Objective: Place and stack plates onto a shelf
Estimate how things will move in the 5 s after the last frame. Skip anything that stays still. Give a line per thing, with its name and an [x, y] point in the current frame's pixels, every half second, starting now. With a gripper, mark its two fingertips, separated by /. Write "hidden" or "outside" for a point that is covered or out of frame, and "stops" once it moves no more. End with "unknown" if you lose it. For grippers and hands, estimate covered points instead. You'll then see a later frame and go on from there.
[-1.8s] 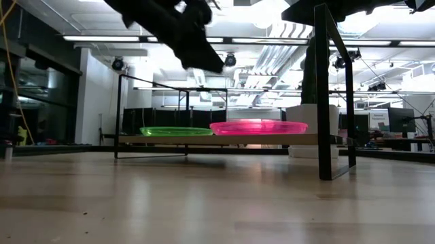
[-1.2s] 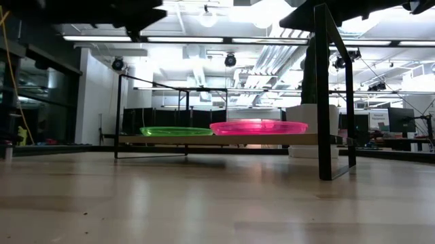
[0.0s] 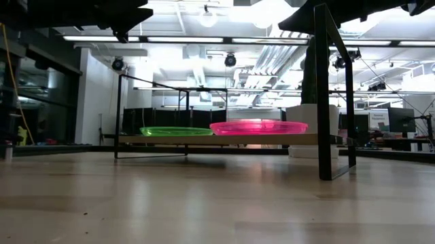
robot's right gripper: [280, 27]/[280, 27] outside outside outside outside outside outside outside outside outside outside

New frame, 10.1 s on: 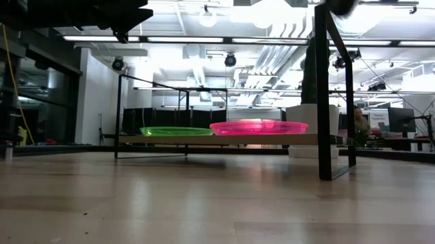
translucent pink plate: hidden [241, 8] [254, 80] [257, 120] [258, 126] stops
robot's left gripper: [153, 12]/[148, 3] [153, 13]/[148, 3] [153, 13]/[148, 3] [153, 13]/[148, 3] [153, 15]/[148, 6] [140, 41]/[140, 40] [115, 41]/[115, 41] [111, 34]/[111, 34] [111, 42]/[111, 42] [111, 43]/[111, 43] [107, 45]/[107, 45]
robot's right gripper: outside outside [257, 55]/[257, 55] [255, 78]/[255, 78] [245, 46]/[245, 46] [275, 16]/[275, 16] [304, 35]/[304, 35] [325, 47]/[325, 47] [325, 43]/[325, 43] [341, 53]/[341, 53] [346, 57]/[346, 57]

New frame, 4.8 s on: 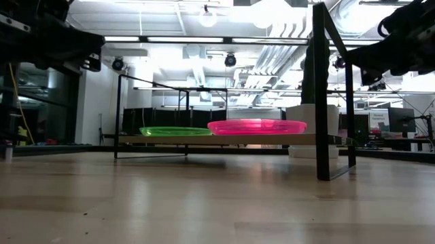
robot's left gripper: [106, 42]/[106, 42] [116, 45]/[116, 45] [117, 51]/[117, 51] [104, 30]/[104, 30] [100, 47]/[100, 47] stops

